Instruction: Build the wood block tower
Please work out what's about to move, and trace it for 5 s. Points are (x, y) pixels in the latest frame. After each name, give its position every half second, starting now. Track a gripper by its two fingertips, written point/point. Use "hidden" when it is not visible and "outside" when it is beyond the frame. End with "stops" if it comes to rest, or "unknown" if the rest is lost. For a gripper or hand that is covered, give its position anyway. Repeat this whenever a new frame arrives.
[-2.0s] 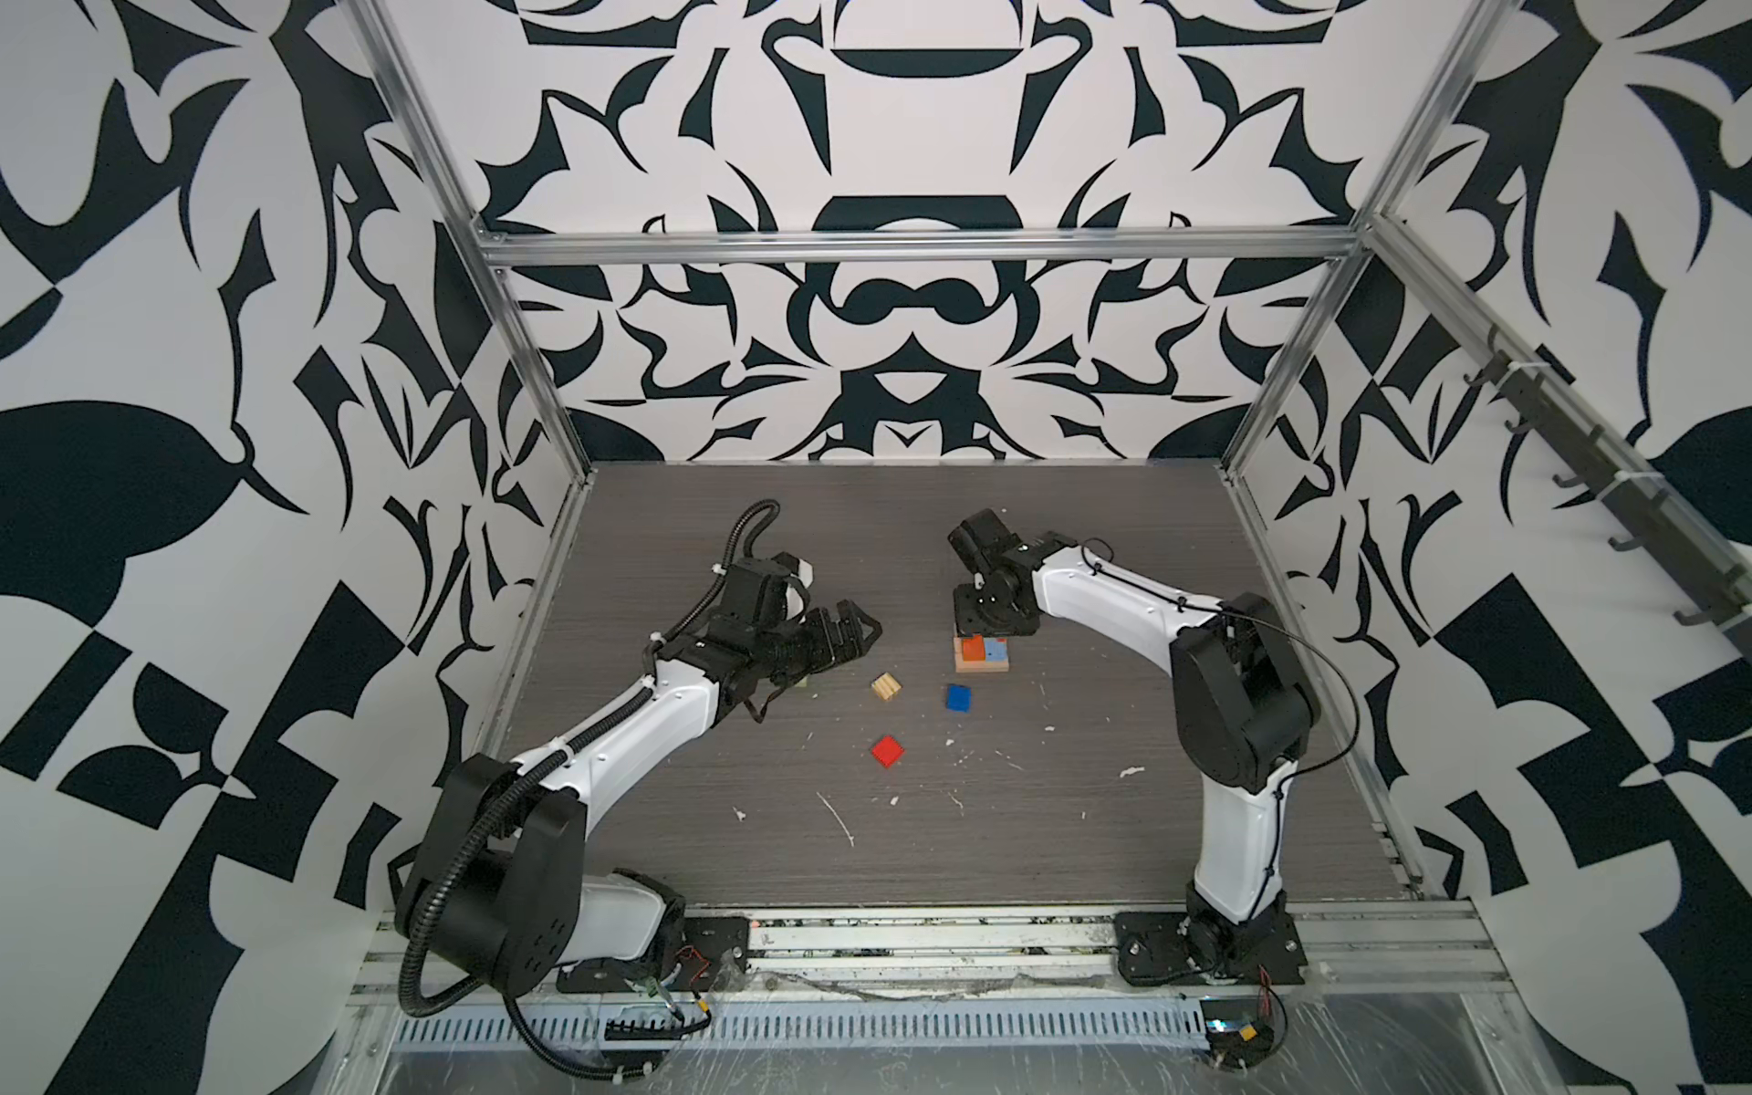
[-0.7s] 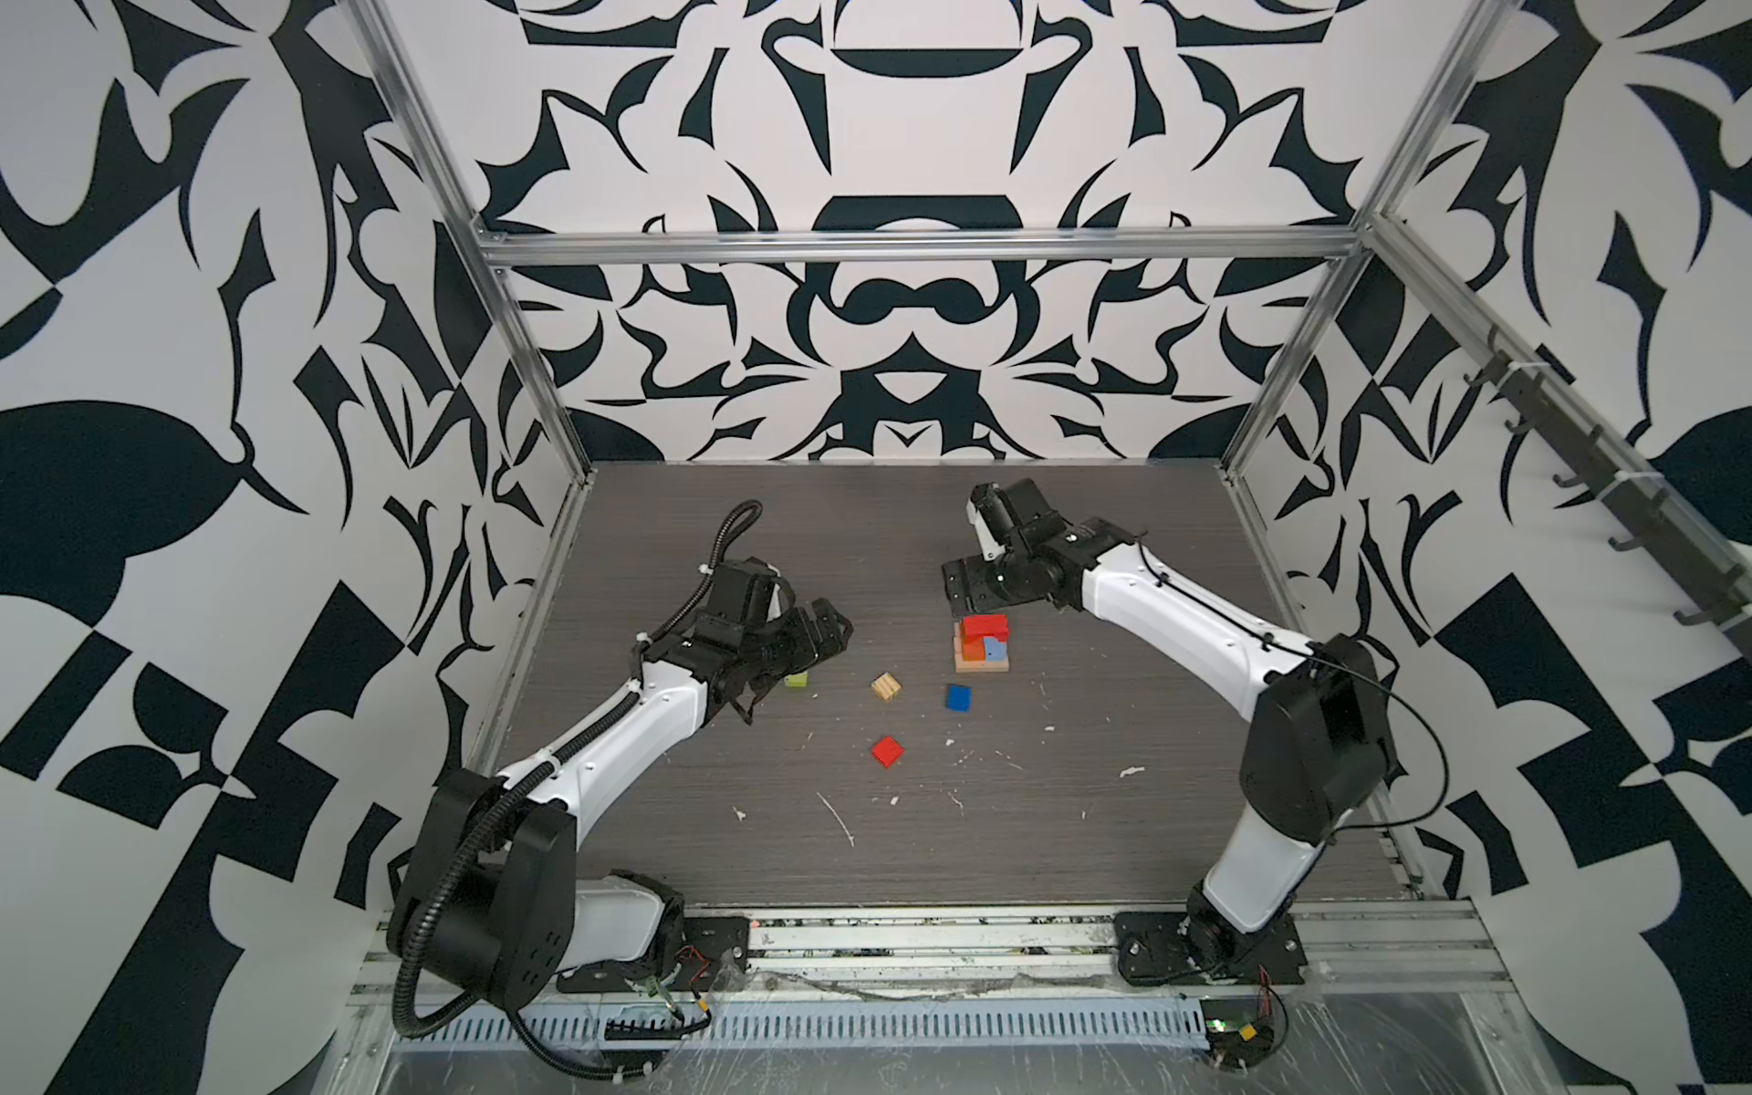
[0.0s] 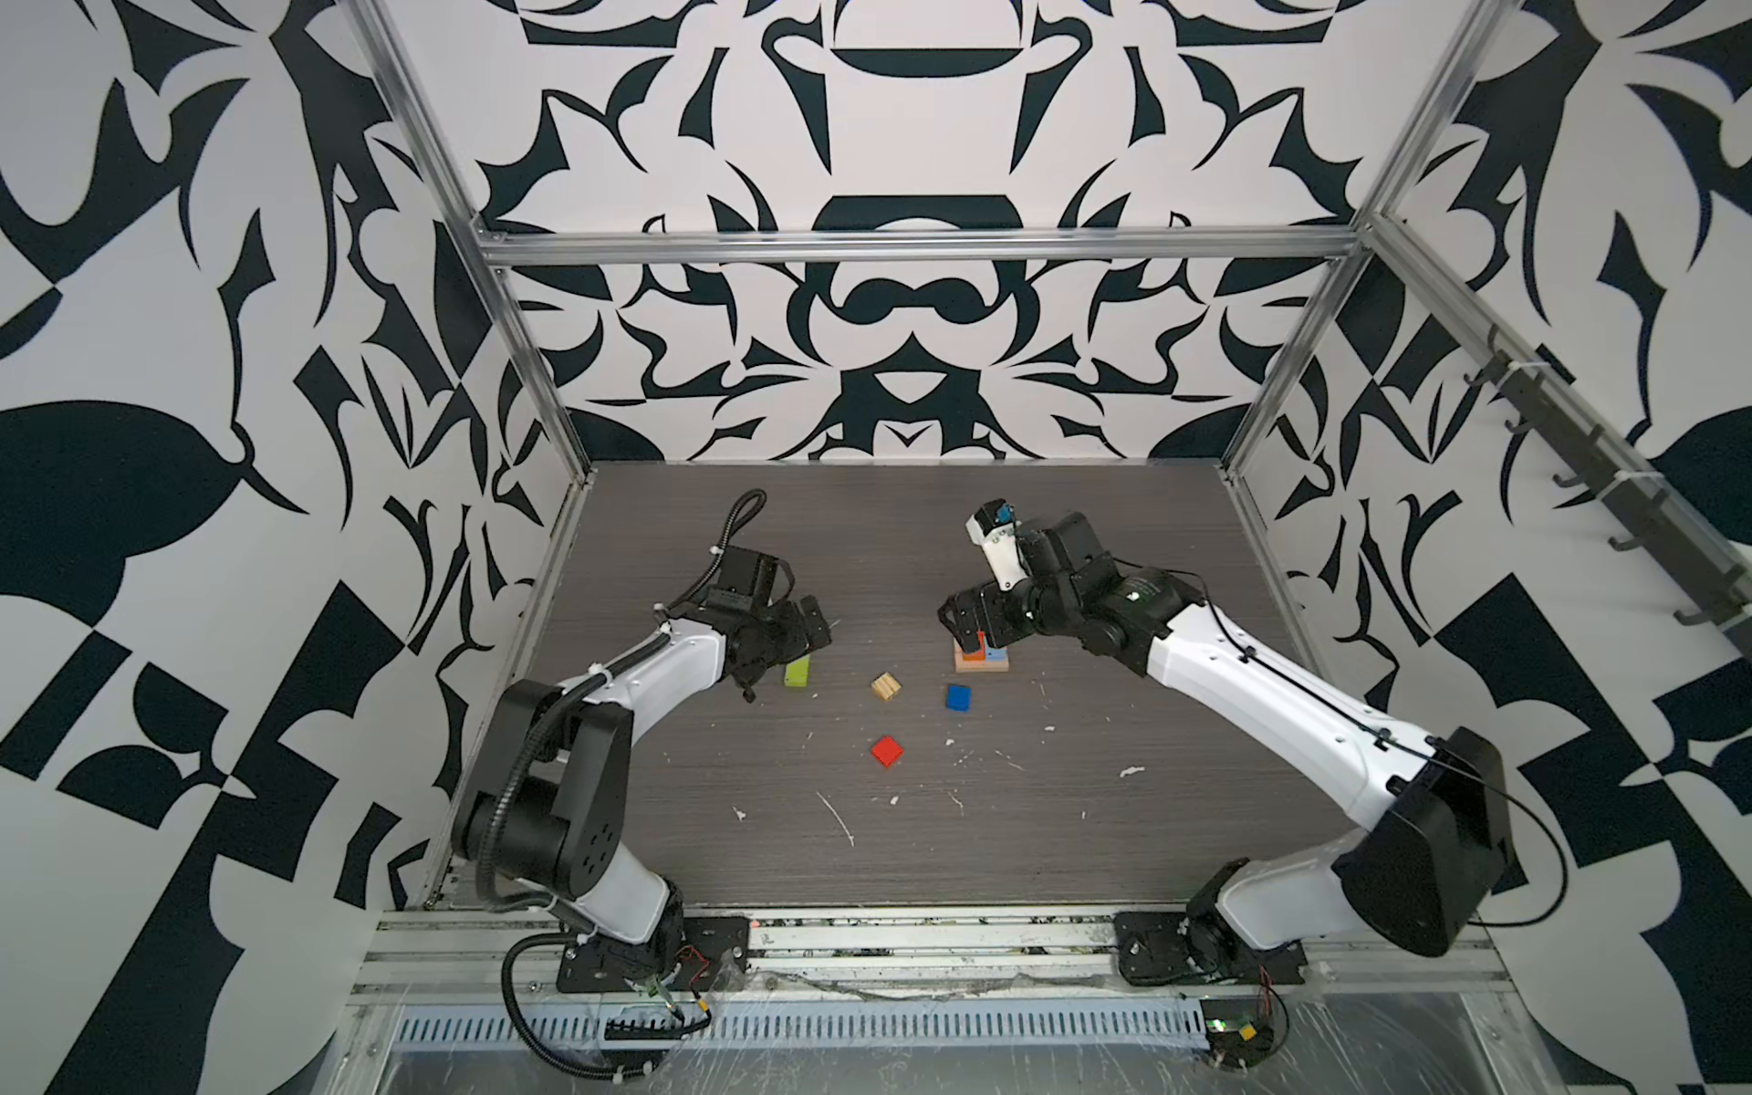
robot's left gripper: (767, 658)/(826, 629) (783, 650)/(838, 623) (819, 645)/(872, 621) (816, 635)/(871, 610) (738, 634)/(795, 604) (711, 671)/(767, 639) (713, 674)/(769, 643) (714, 676)/(770, 644) (727, 672)/(779, 640) (754, 662)/(804, 633) (800, 650)/(852, 631)
robot's right gripper: (941, 615)/(1001, 594) (944, 649)/(1002, 625) (948, 652)/(1001, 631) (905, 675)/(960, 652) (840, 657)/(896, 641) (803, 680)/(858, 664) (799, 684)/(851, 667) (813, 681)/(848, 668) (824, 657)/(860, 644) (901, 598)/(940, 592) (968, 612)/(1008, 609)

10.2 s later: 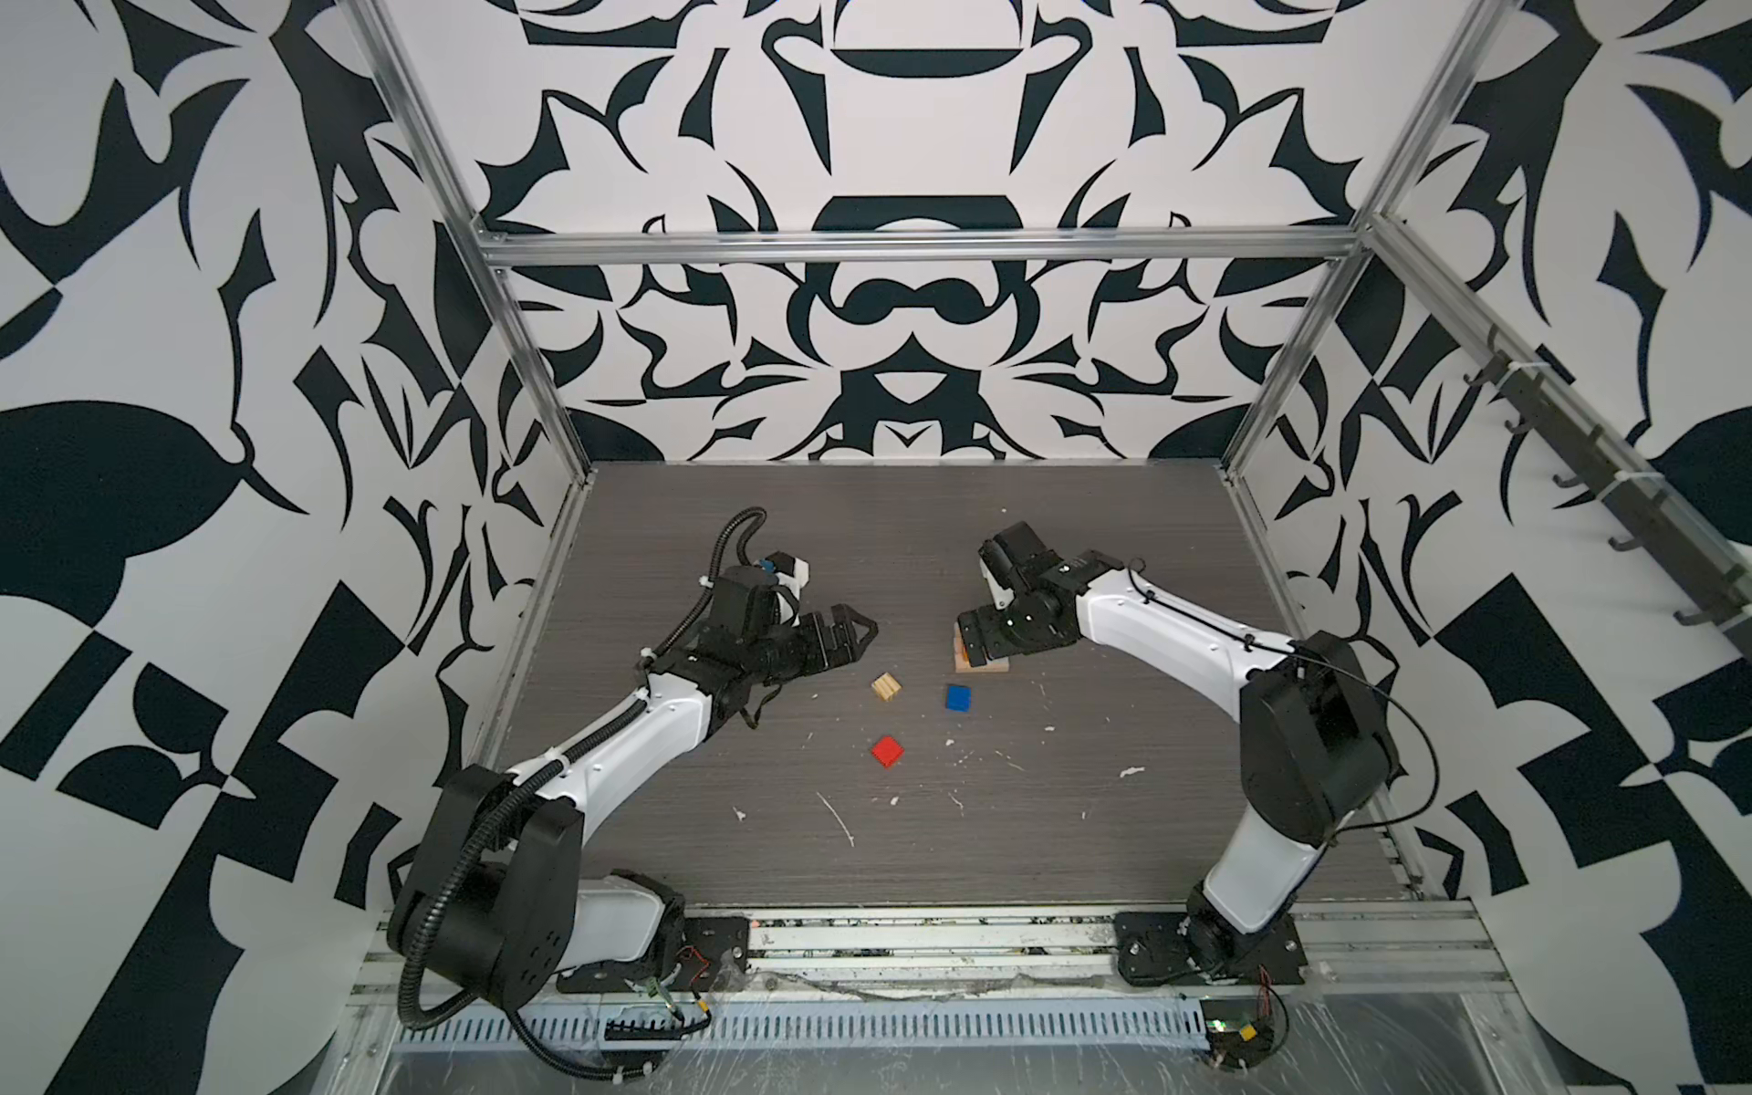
robot's right gripper: (969, 649)/(1031, 637) (978, 644)/(1040, 636) (977, 648)/(1038, 640) (974, 644)/(1034, 636) (974, 641)/(1033, 634) (972, 639)/(1029, 633) (983, 640)/(1039, 636) (970, 689)/(1020, 687) (946, 706)/(988, 705) (939, 704)/(973, 703) (940, 701)/(964, 700)

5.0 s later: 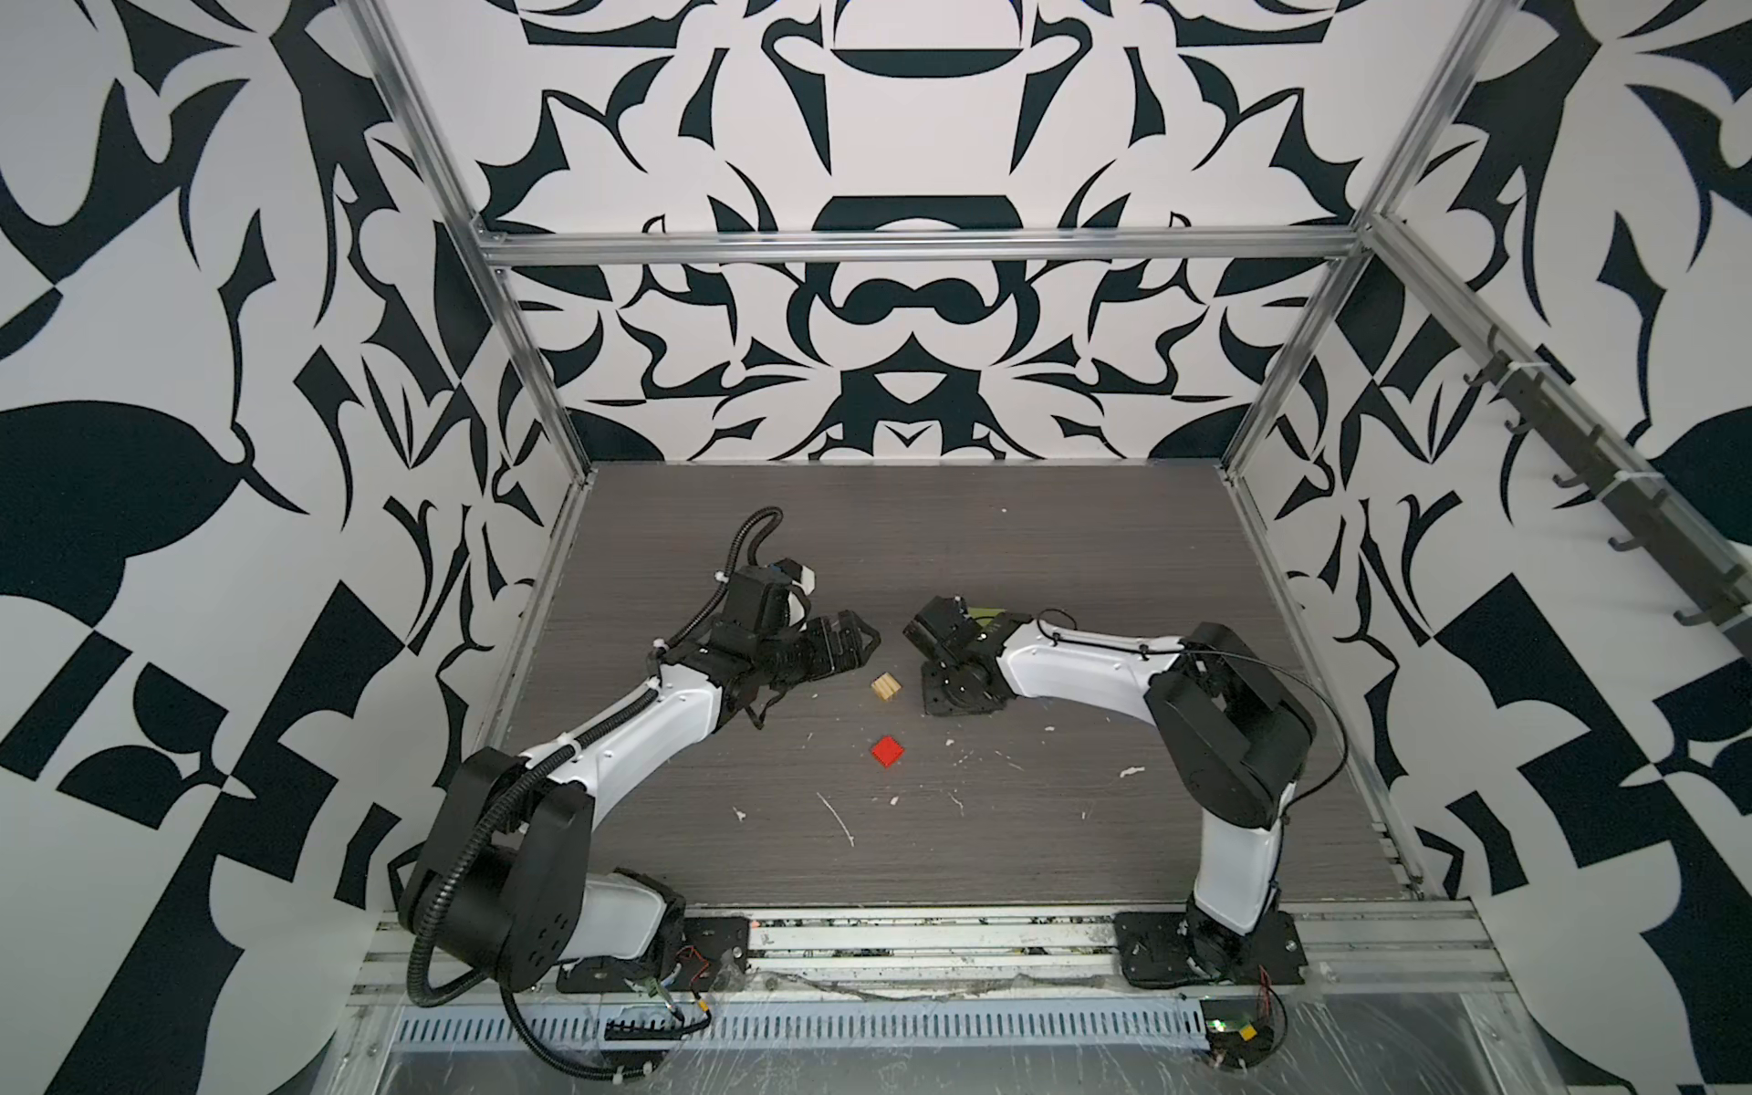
robot's right gripper: (940, 700)/(963, 699) (945, 695)/(963, 694) (930, 633)/(949, 633) (979, 605)/(998, 606) (979, 618)/(998, 618) stops

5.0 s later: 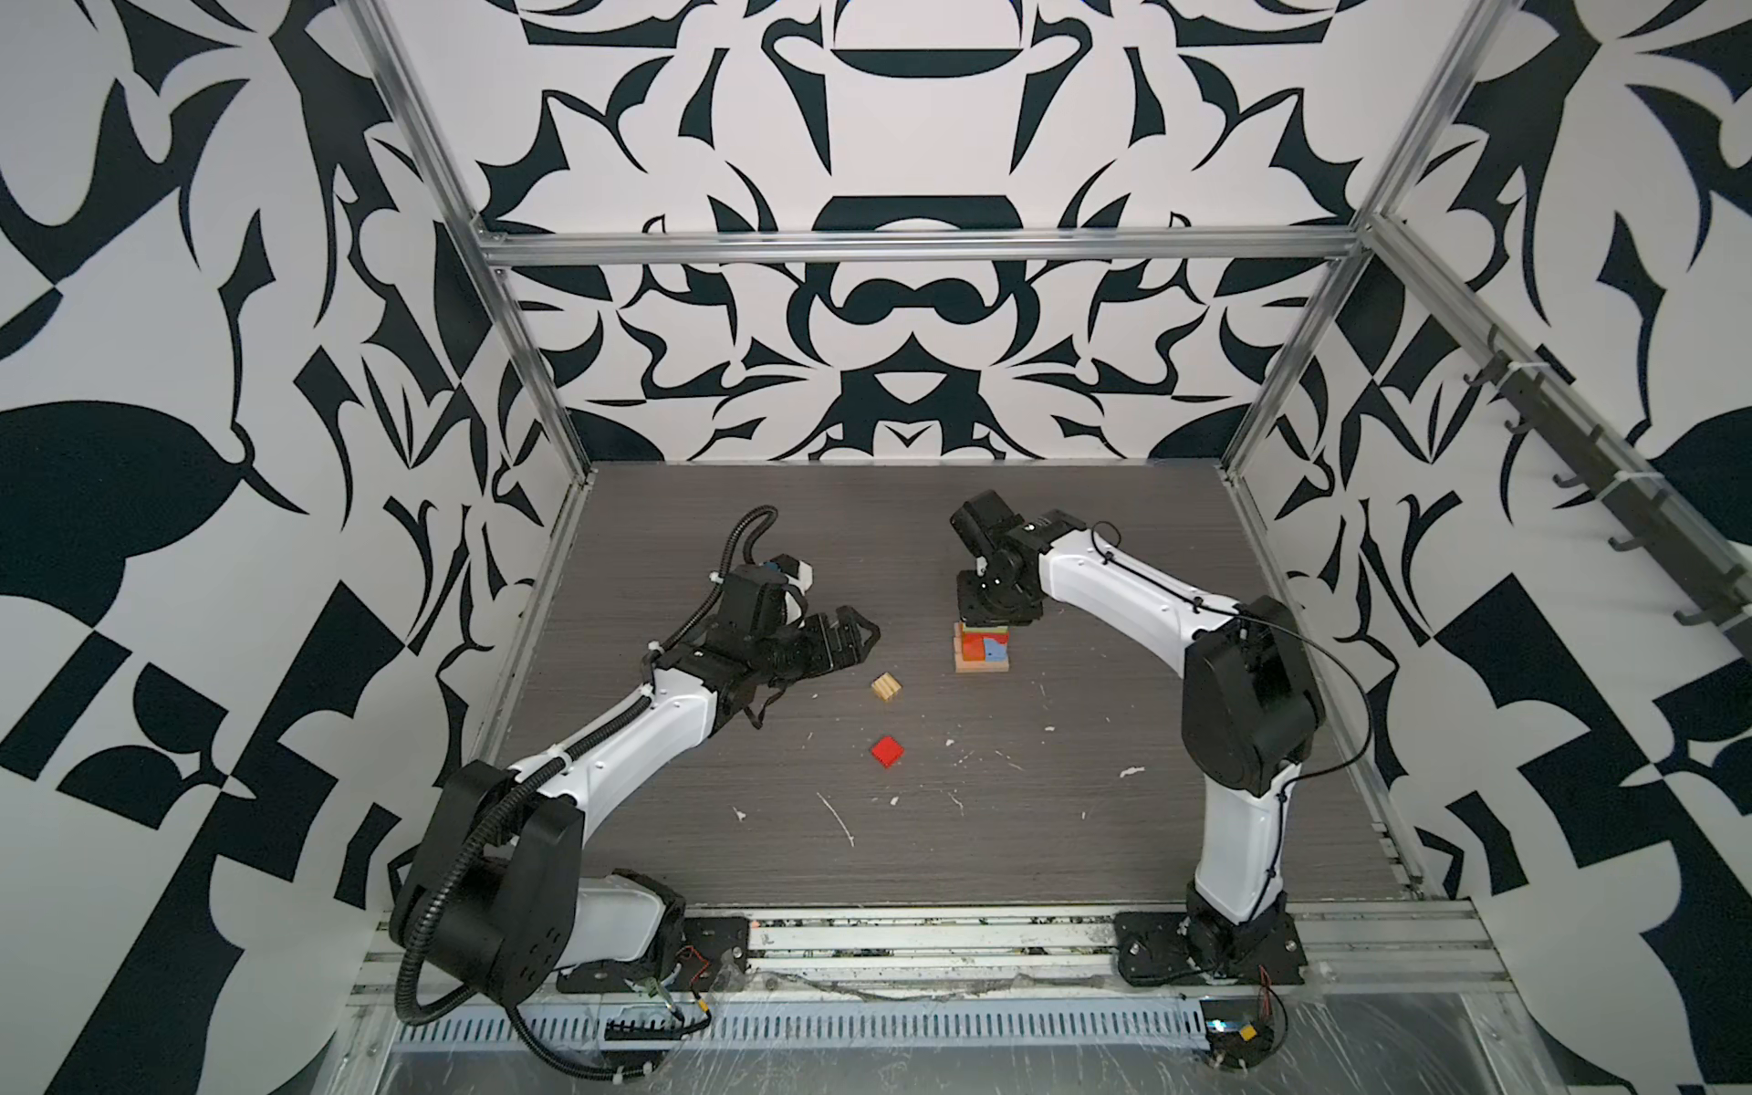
robot's right gripper: (971, 617)/(998, 617) (960, 603)/(1013, 601) (978, 628)/(1030, 619) (995, 646)/(1047, 639) (991, 645)/(1041, 639) (986, 641)/(1035, 636) (984, 636)/(1033, 632) (985, 635)/(1032, 631) (983, 633)/(1030, 629) (981, 634)/(1028, 630) (977, 648)/(1024, 639)

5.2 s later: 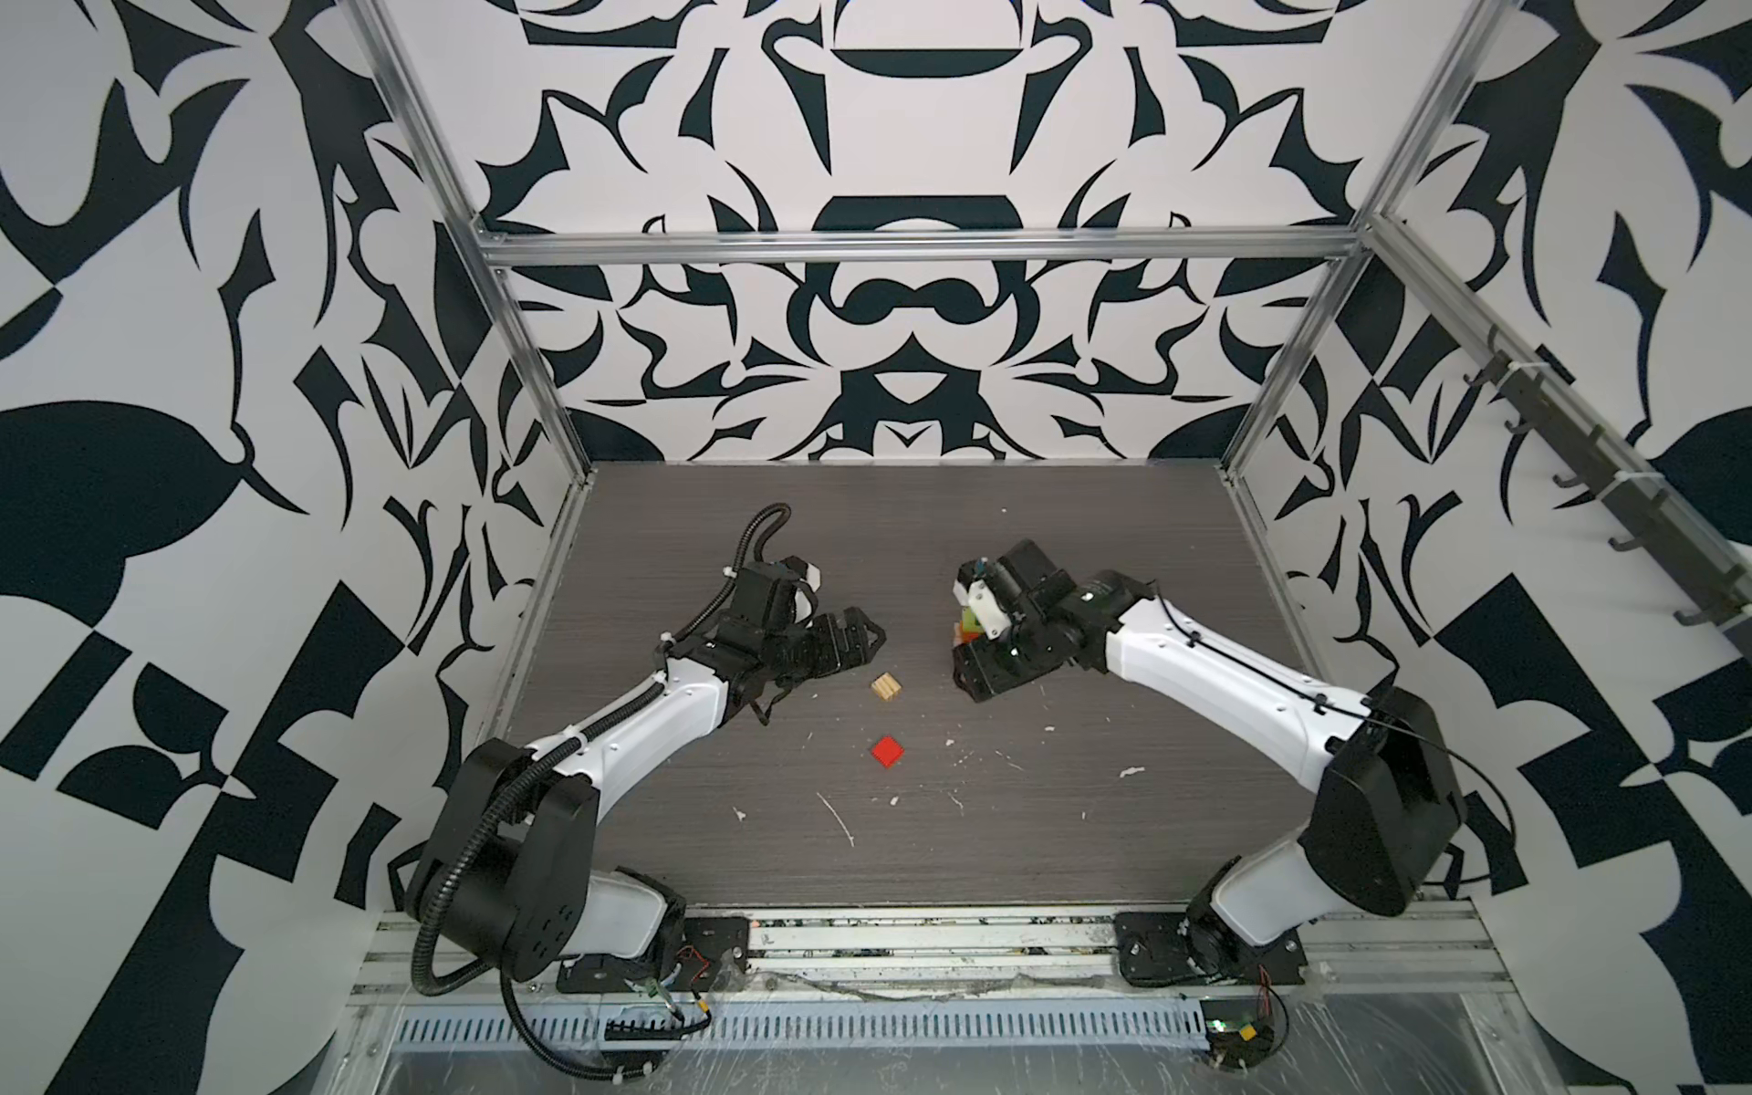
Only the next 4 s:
robot's left gripper: (830, 656)/(884, 637) (805, 654)/(858, 627) (778, 663)/(831, 630) (774, 667)/(827, 634) (774, 671)/(827, 638) (784, 669)/(835, 637) (803, 666)/(852, 637) (817, 668)/(866, 640) (829, 661)/(877, 634)
robot's right gripper: (956, 684)/(1000, 667) (905, 742)/(938, 716) (878, 767)/(904, 741) (874, 771)/(895, 748) (880, 762)/(893, 749) (885, 740)/(899, 728) (931, 659)/(948, 652) (975, 605)/(994, 602) (980, 613)/(999, 612)

